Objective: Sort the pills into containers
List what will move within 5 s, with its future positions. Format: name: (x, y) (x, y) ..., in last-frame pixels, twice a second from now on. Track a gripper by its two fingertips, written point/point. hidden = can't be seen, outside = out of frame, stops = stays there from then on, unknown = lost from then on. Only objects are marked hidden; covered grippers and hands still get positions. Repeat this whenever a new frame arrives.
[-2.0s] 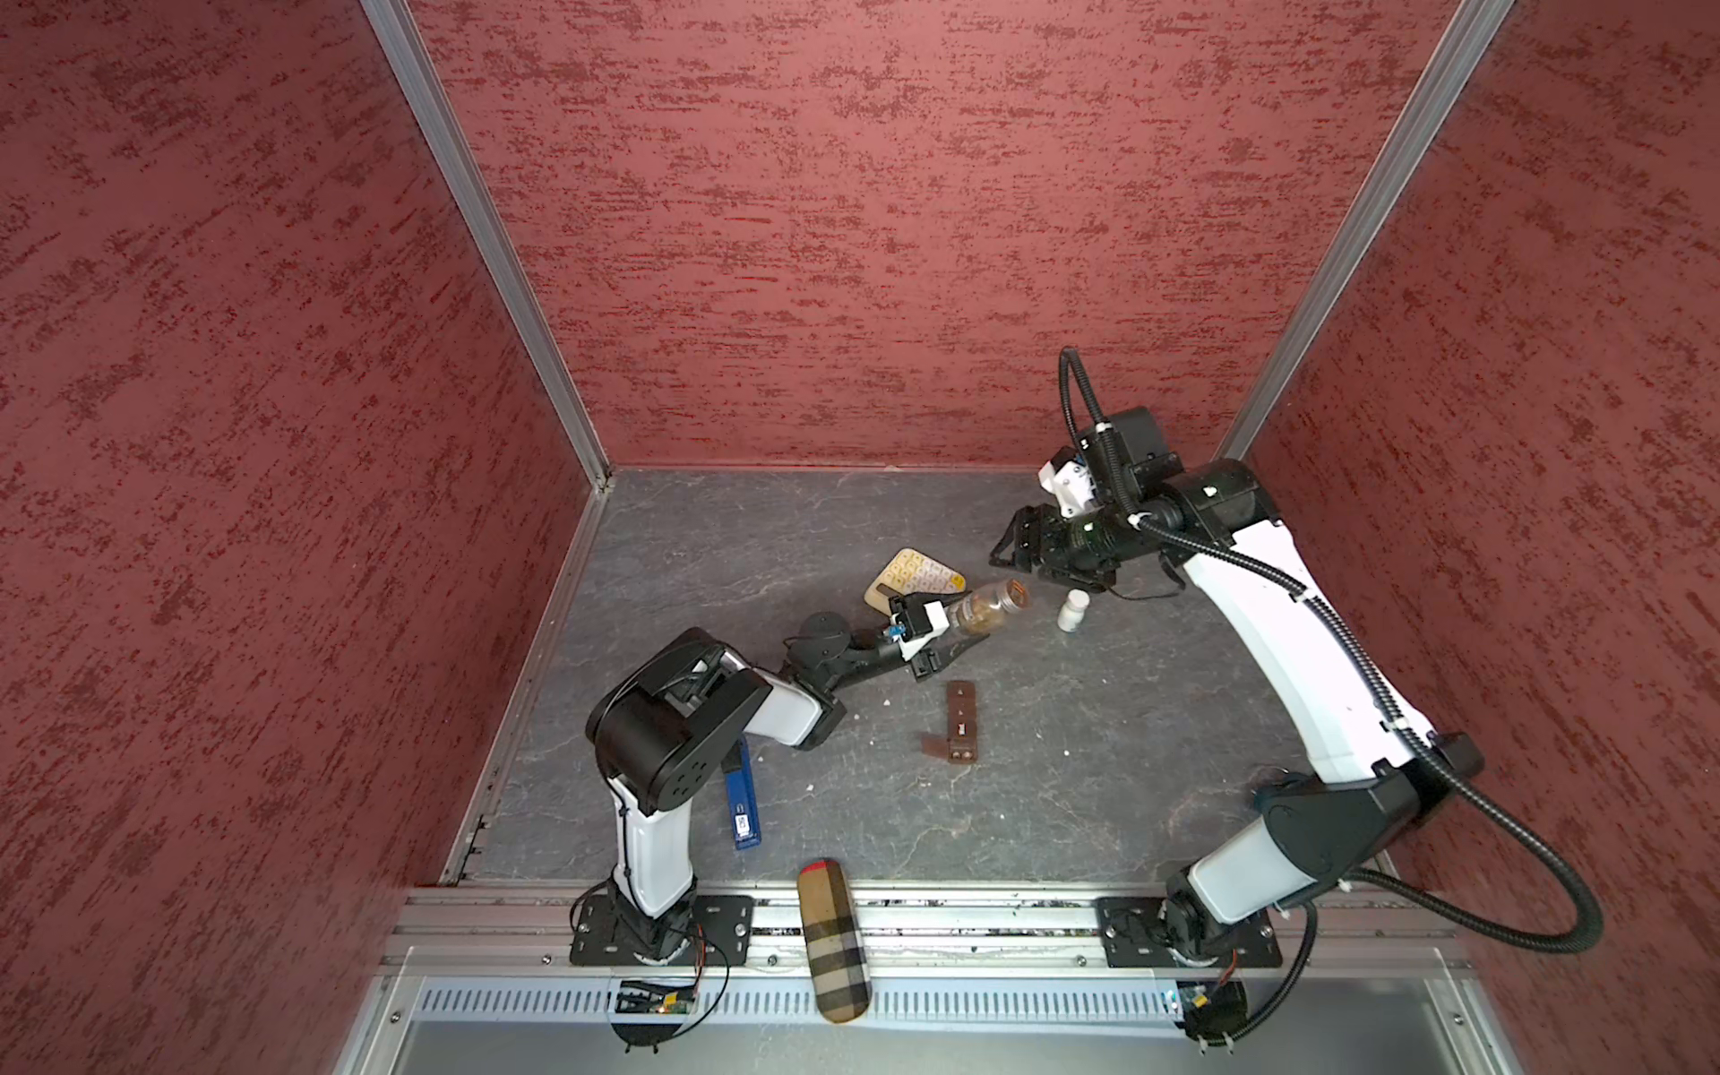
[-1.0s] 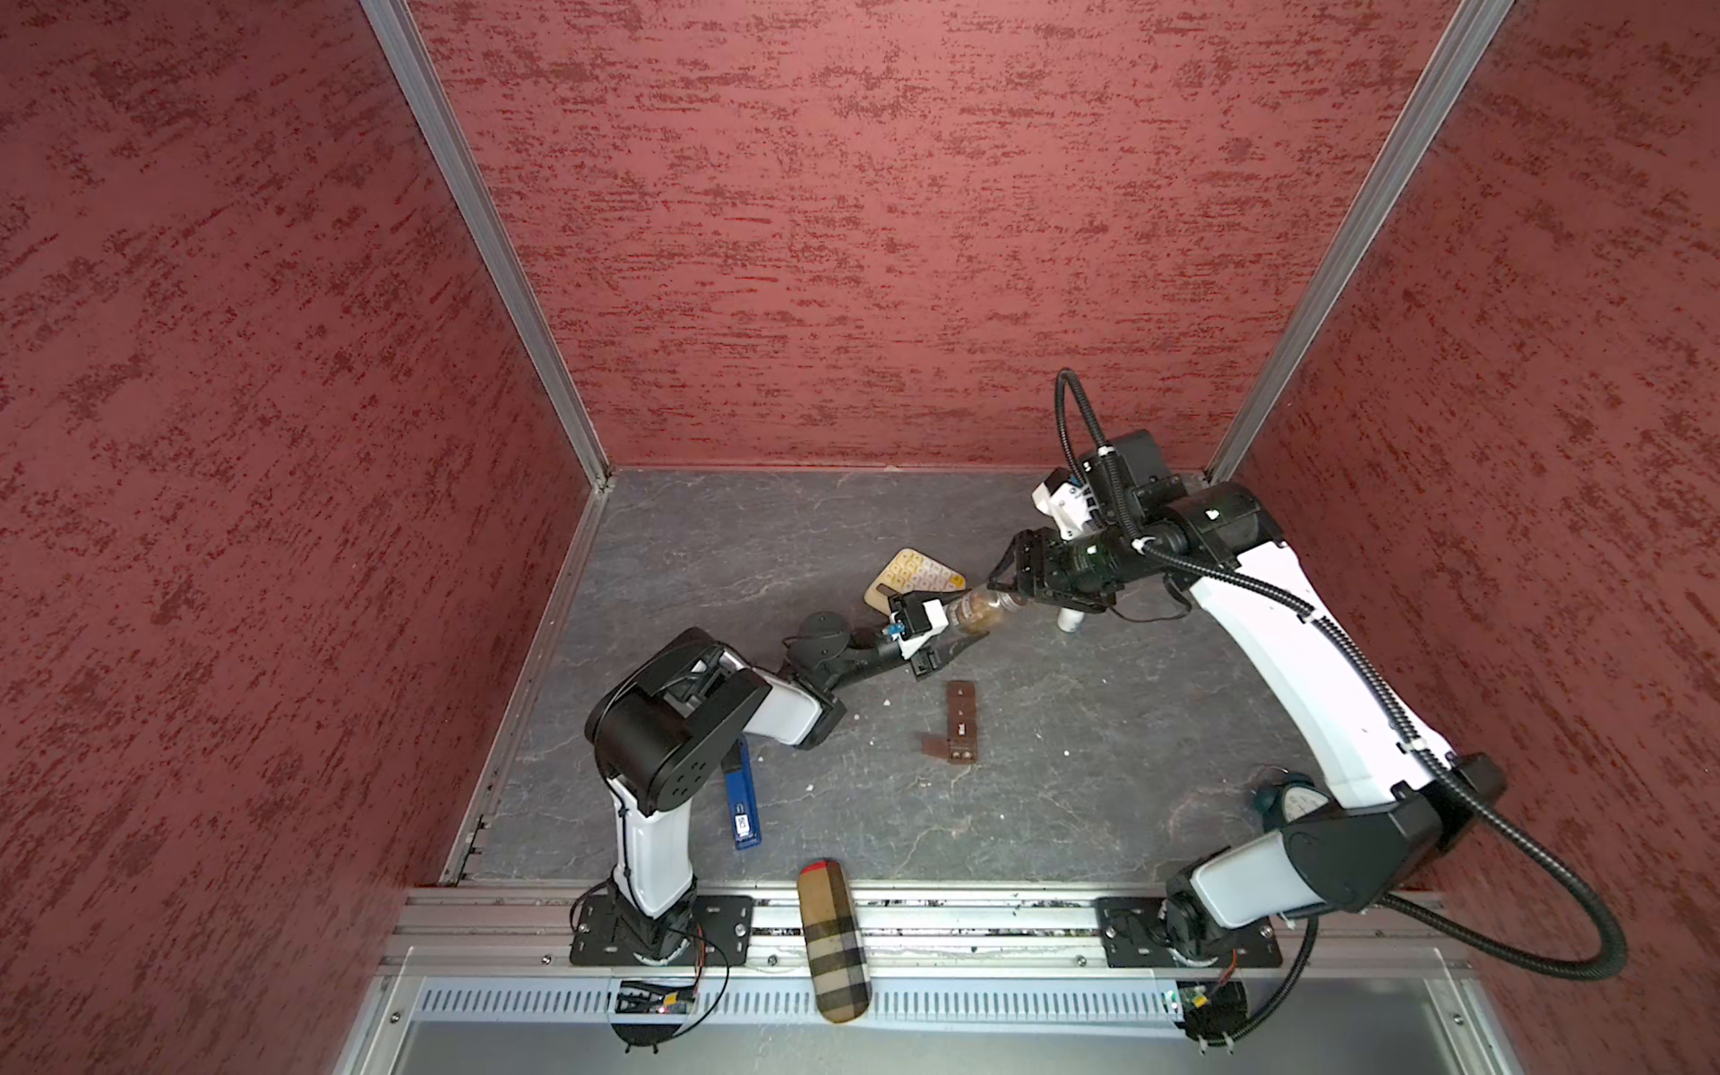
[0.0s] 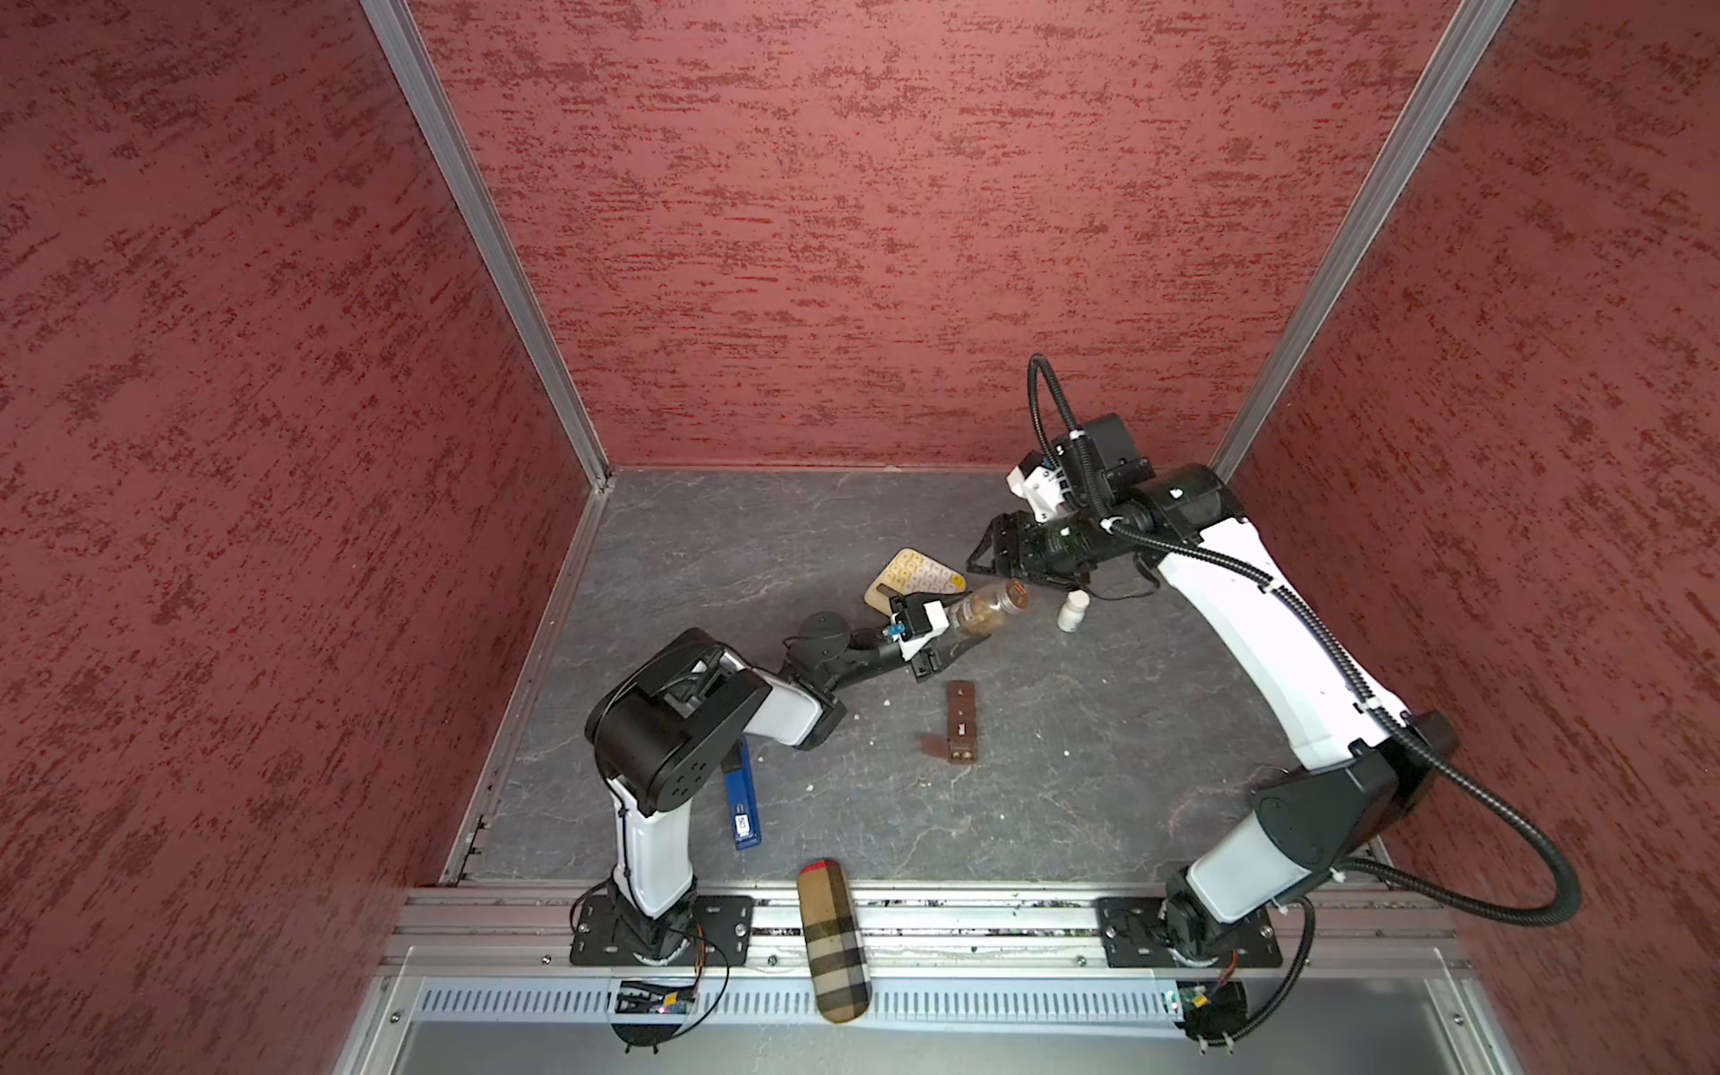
clear pill bottle with orange cap: (989, 607) (992, 615) (986, 616) (980, 617) (978, 618) (979, 617) (981, 615) (987, 607) (991, 589) (988, 570) (999, 568)
robot's left gripper: (971, 594)/(986, 630) (975, 600)/(988, 636) (973, 596)/(986, 632) (967, 598)/(981, 633) (964, 599)/(979, 635) (963, 599)/(978, 634) (965, 599)/(981, 634) (949, 587)/(980, 647) (912, 596)/(949, 653) (856, 587)/(897, 621) (838, 624)/(873, 641)
robot's right gripper: (970, 567)/(1010, 576) (974, 580)/(1014, 587) (977, 596)/(1019, 602) (985, 599)/(1031, 602) (988, 600)/(1023, 601) (991, 597)/(1016, 600) (993, 595)/(1018, 603) (1000, 589)/(1025, 597) (999, 568)/(1025, 574) (993, 549)/(1019, 551) (996, 549)/(1020, 550)

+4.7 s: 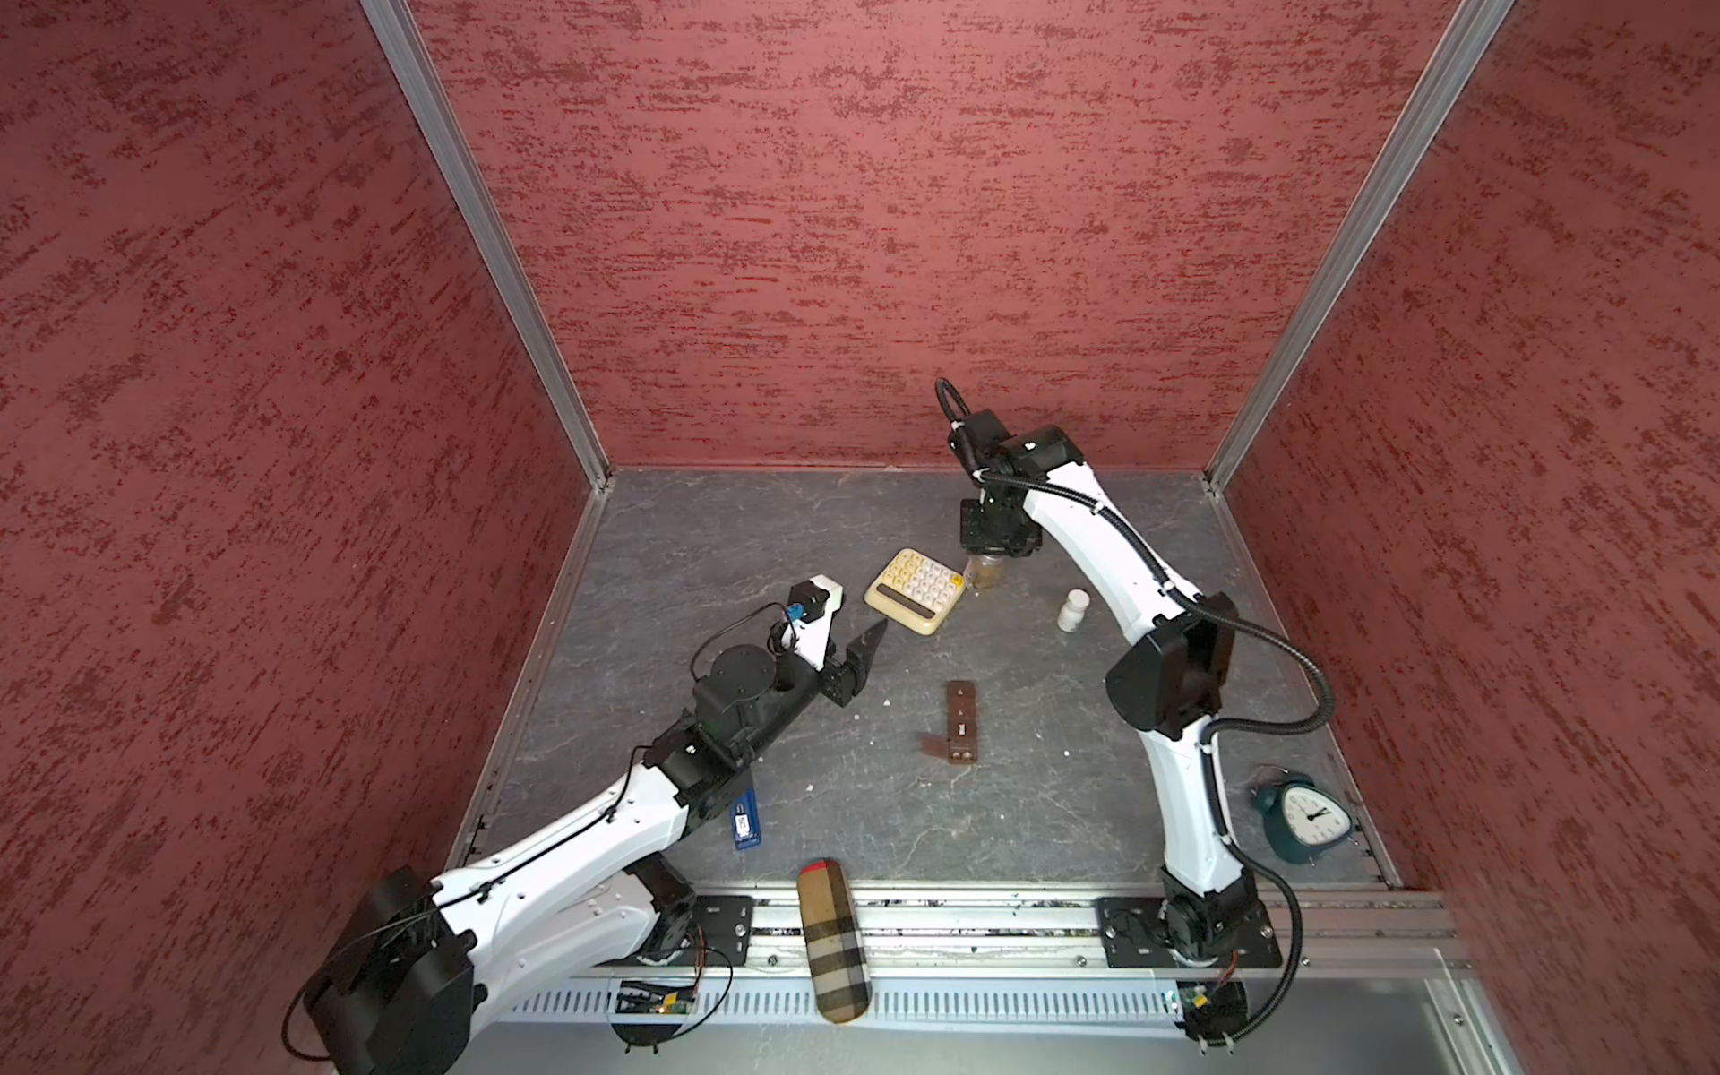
robot's left gripper: (847, 598)/(884, 622) (838, 628)/(874, 643) (838, 633)/(873, 647) (837, 633)/(874, 648) (835, 641)/(872, 655) (846, 667)/(872, 672) (901, 741)/(904, 741) (919, 750)/(919, 750) (933, 750)/(934, 750) (936, 744)/(947, 745) (944, 746)/(957, 747)
robot's right gripper: (987, 546)/(1012, 547) (1002, 553)/(1025, 554) (996, 557)/(1020, 558) (987, 556)/(1021, 558) (988, 535)/(1030, 539) (993, 573)/(1033, 577) (1023, 718)/(1028, 720) (998, 727)/(998, 727) (993, 730)/(993, 730) (984, 718)/(1001, 724) (978, 727)/(1005, 735)

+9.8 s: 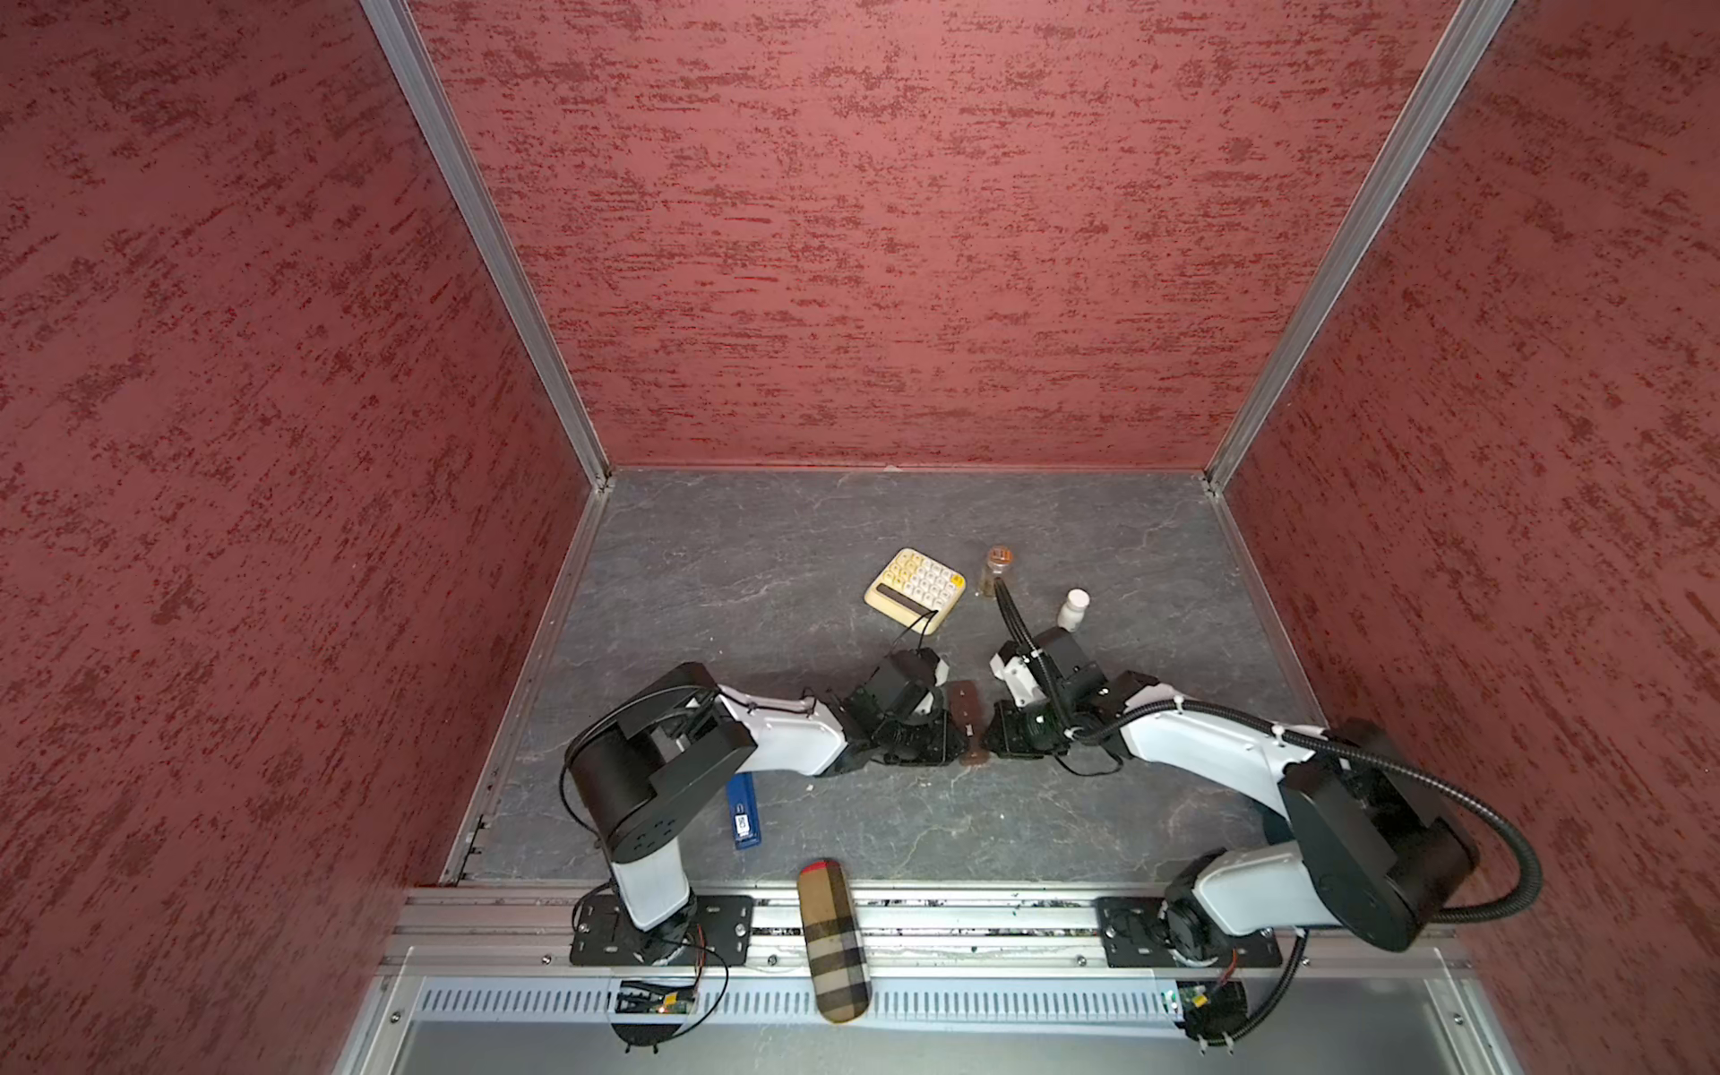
robot's left gripper: (960, 749)/(969, 749) (952, 746)/(972, 747) (943, 700)/(973, 701) (889, 701)/(929, 699) (859, 710)/(899, 706) (860, 708)/(899, 703) (862, 706)/(900, 701) (889, 699)/(922, 696) (942, 688)/(965, 684) (954, 677)/(974, 674) (959, 678)/(974, 674)
robot's right gripper: (979, 748)/(982, 748) (982, 718)/(1000, 719) (995, 709)/(1022, 713) (960, 727)/(999, 730) (958, 730)/(998, 732) (964, 736)/(995, 737) (965, 731)/(993, 732) (964, 717)/(990, 718) (967, 703)/(993, 702) stops

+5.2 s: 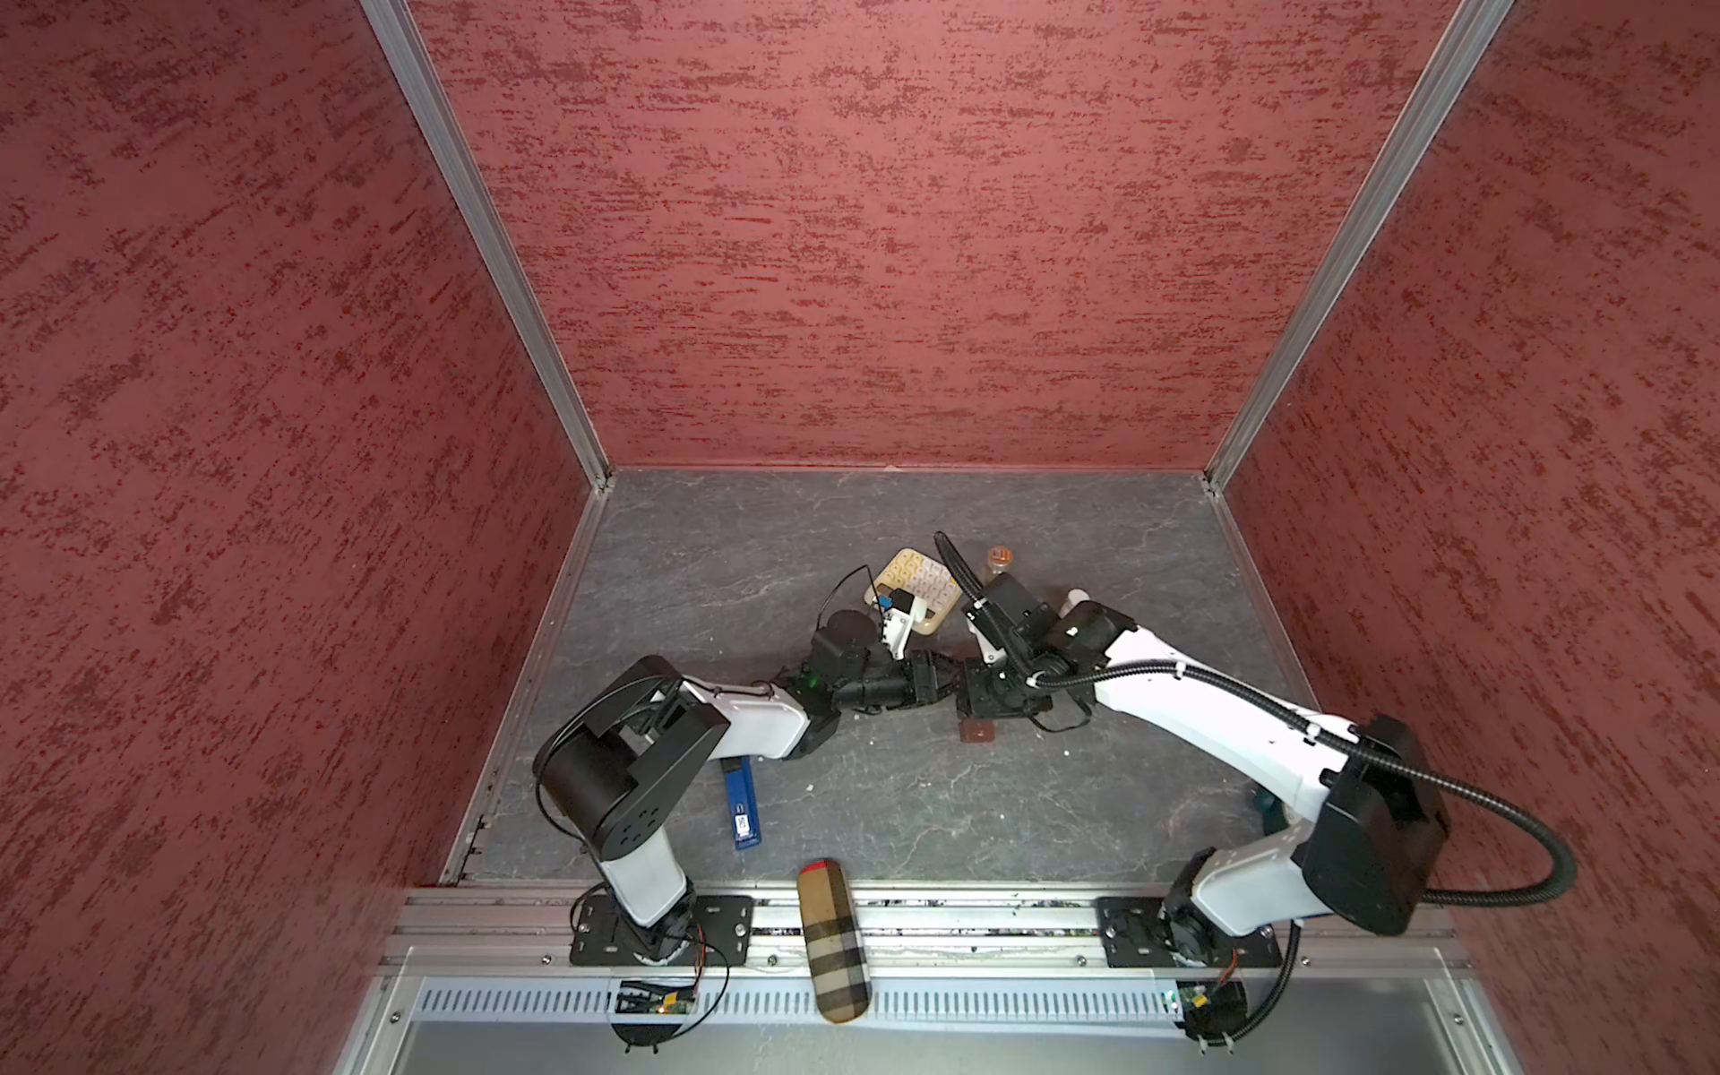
robot's right gripper: (960, 705)/(986, 704) (963, 710)/(989, 708) (960, 708)/(987, 703) (930, 705)/(959, 701) (934, 702)/(970, 701) (952, 711)/(979, 713) (929, 697)/(948, 700) (924, 711)/(942, 714) (923, 708)/(940, 712) (943, 682)/(967, 684) (970, 666)/(995, 670)

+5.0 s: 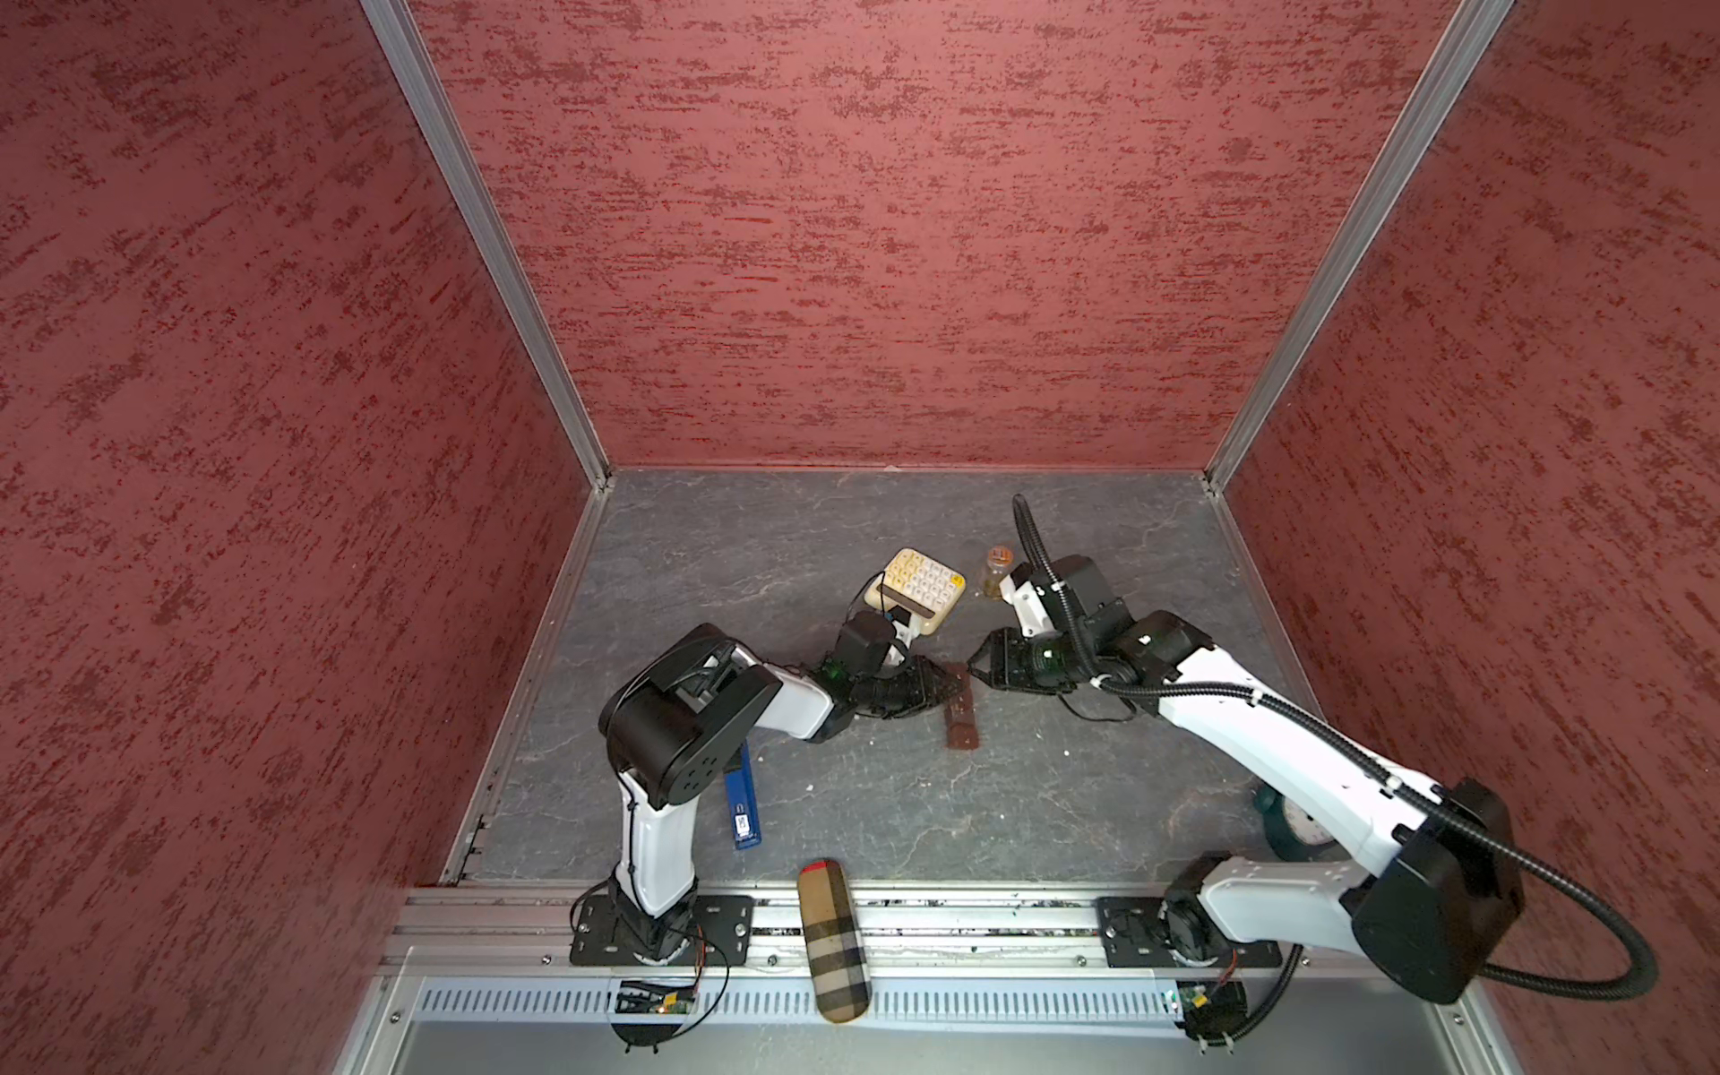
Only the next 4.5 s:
robot's left gripper: (952, 691)/(961, 687) (951, 693)/(965, 687) (936, 688)/(959, 680) (924, 701)/(949, 695) (918, 707)/(941, 702) (916, 700)/(943, 695) (915, 671)/(943, 668) (895, 658)/(924, 655) (870, 650)/(901, 645) (857, 646)/(887, 639)
robot's right gripper: (970, 666)/(995, 670) (977, 672)/(1003, 676) (978, 674)/(1004, 678) (978, 674)/(1004, 678) (980, 676)/(1007, 680) (1005, 651)/(1036, 659) (1073, 597)/(1104, 611) stops

